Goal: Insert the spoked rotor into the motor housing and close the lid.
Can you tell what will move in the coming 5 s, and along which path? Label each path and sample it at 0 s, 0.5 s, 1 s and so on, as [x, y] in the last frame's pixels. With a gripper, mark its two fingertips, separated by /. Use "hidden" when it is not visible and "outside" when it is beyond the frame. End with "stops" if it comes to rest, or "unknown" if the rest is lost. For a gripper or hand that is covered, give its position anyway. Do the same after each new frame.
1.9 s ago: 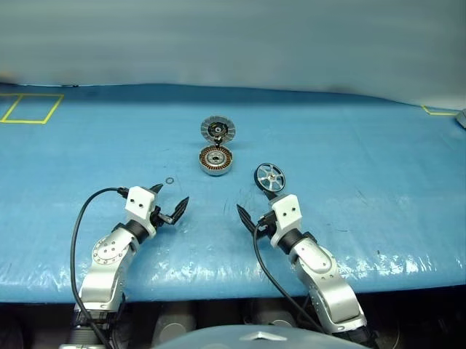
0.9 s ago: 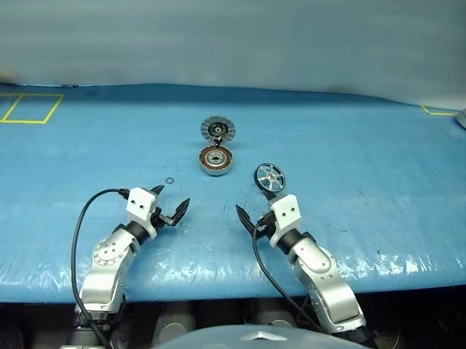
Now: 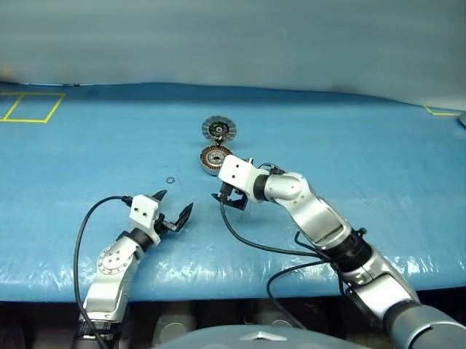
motor housing with copper coils: [216, 160] [216, 160] [216, 160] [214, 177] [213, 207] [210, 213] [210, 210] stops
round motor lid: [218, 129] [218, 129] [218, 129] [212, 146] [216, 174] [209, 176] [207, 175] [208, 175] stops
small dark washer: [170, 180] [170, 180] [170, 180] [169, 183] [169, 186] [169, 185] [167, 182] [168, 182] [170, 182] [173, 181] [184, 191]
left gripper: [167, 190]/[193, 203] [167, 193]/[194, 205] [171, 193]/[197, 207] [166, 195]/[193, 209] [162, 191]/[189, 205] [164, 188]/[192, 203] [161, 185]/[189, 198] [150, 179]/[174, 189] [161, 178]/[176, 185] [171, 177]/[177, 182] [183, 186]/[188, 192]
right gripper: [211, 194]/[232, 171] [205, 181]/[214, 148] [209, 182]/[216, 151] [209, 192]/[215, 167] [205, 220]/[218, 195] [194, 227]/[213, 196] [202, 214]/[220, 187] [212, 204]/[234, 184] [218, 211]/[239, 191] [224, 218]/[244, 198] [225, 222]/[243, 201]

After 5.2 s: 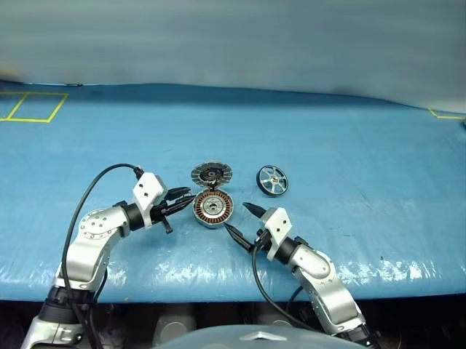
small dark washer: [192, 193] [216, 198] [214, 206] stops
left gripper: [191, 189]/[196, 196] [214, 193]/[218, 201] [216, 200]/[221, 209] [202, 195]/[210, 208] [193, 203]/[195, 205] [192, 208]/[193, 210] [190, 213]/[192, 215] stops
right gripper: [224, 223]/[242, 203] [225, 224]/[243, 204] [225, 224]/[243, 204] [224, 212]/[234, 200] [221, 201]/[223, 198] [216, 204]/[218, 201] [211, 207]/[214, 204] stops

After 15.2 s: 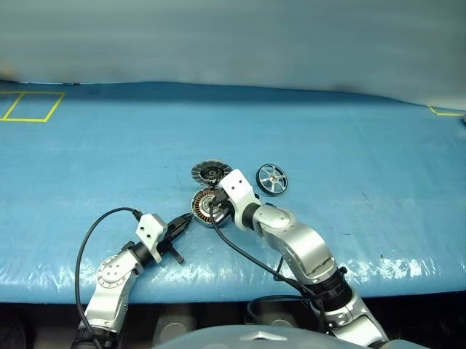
spoked rotor: [272, 180] [272, 180] [272, 180] [272, 180] [272, 180] [270, 180] [268, 180] [268, 180] [267, 186] [222, 204] [211, 203]
right gripper: [210, 204]/[213, 201] [209, 204]/[212, 201] [209, 204]/[211, 201] [213, 207]/[216, 204] [255, 187]/[259, 182] [270, 181]/[275, 175] [268, 182]/[272, 177] [266, 182]/[270, 178] [266, 187]/[269, 183] [222, 208]/[224, 200] [209, 207]/[212, 200]

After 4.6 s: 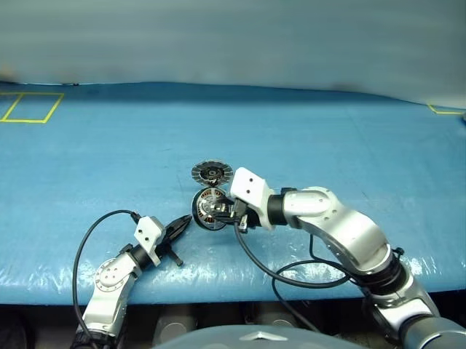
round motor lid: [212, 172] [212, 172] [214, 173] [213, 173] [213, 173] [213, 174] [213, 177] [213, 179] [211, 200] [212, 204] [212, 204]
left gripper: [191, 214]/[192, 217] [192, 216]/[194, 218] [194, 217]/[195, 219] [195, 217]/[197, 220] [196, 218]/[198, 220] [197, 218]/[198, 221] [197, 219]/[199, 221] stops
right gripper: [210, 213]/[213, 204] [208, 205]/[212, 198] [212, 206]/[216, 200] [212, 205]/[215, 199] [212, 205]/[215, 201] [212, 201]/[215, 197] [207, 188]/[210, 184] [202, 174]/[205, 171] [199, 194]/[202, 190] [195, 194]/[201, 186] [194, 208]/[210, 186]

